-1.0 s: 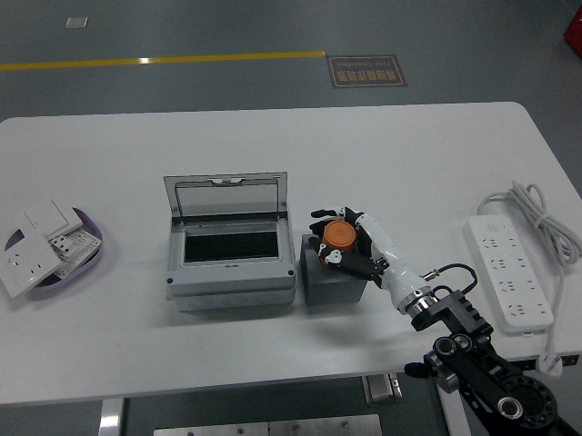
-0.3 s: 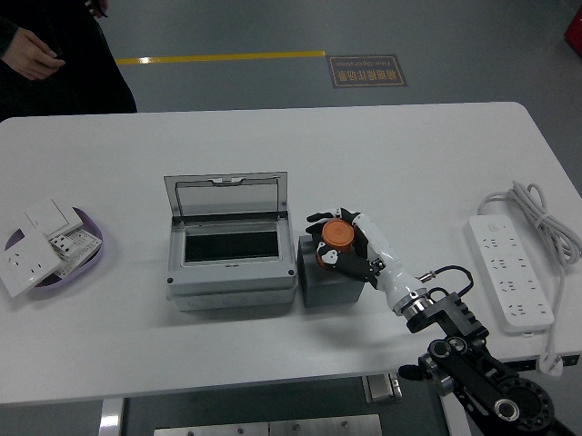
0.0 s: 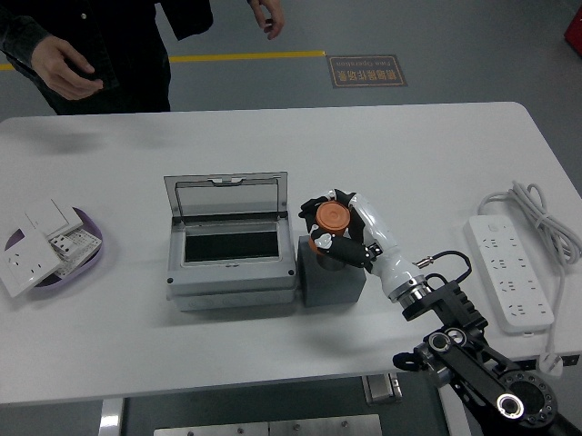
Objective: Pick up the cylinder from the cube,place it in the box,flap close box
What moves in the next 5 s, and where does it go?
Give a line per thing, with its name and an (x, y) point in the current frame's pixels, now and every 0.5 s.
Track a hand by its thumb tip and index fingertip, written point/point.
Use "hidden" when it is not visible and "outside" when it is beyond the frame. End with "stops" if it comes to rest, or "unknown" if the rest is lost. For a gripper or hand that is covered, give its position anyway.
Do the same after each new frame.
orange cylinder: (329, 226) (257, 221) (228, 249) (239, 245) (239, 245) (232, 249) (227, 251) (212, 248) stops
transparent box lid: (227, 196) (227, 196) (228, 198) (228, 198) (228, 198) (228, 198) (228, 197) (228, 198) (226, 201) (227, 218) (230, 241)
black and white robot hand: (313, 233)/(301, 208) (233, 236)/(221, 216) (204, 264)/(194, 233) (224, 263)/(206, 237) (218, 264)/(199, 233) (191, 269)/(187, 225) (173, 219)/(171, 169) (193, 184)/(196, 139) (221, 192)/(227, 154) (222, 228)/(221, 186) (236, 234)/(233, 192)
human hand on the left: (93, 71)/(101, 86) (188, 170)/(168, 217) (199, 179)/(171, 221) (201, 179)/(171, 220) (202, 179)/(171, 221) (199, 177)/(170, 220) (193, 171)/(166, 217) (199, 177)/(170, 221) (198, 179)/(169, 220) (197, 182)/(170, 225) (195, 187)/(172, 231)
human hand on the right: (263, 26)/(270, 38) (256, 172)/(294, 203) (265, 175)/(291, 216) (266, 175)/(291, 216) (266, 175)/(291, 216) (266, 191)/(291, 226) (272, 248)/(293, 263) (282, 212)/(292, 243) (270, 173)/(292, 219) (272, 177)/(293, 221) (272, 182)/(294, 223)

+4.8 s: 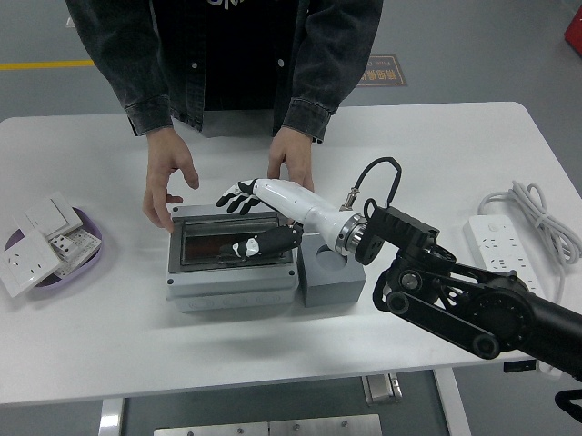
black and white robot hand: (221, 249)/(217, 204) (257, 212)/(258, 173) (312, 170)/(317, 140) (431, 133)/(437, 111) (474, 121)/(483, 101) (481, 118)/(492, 97) (486, 121)/(498, 98) (479, 135)/(488, 113) (452, 137)/(460, 116) (437, 142)/(445, 118) (429, 147)/(436, 121)

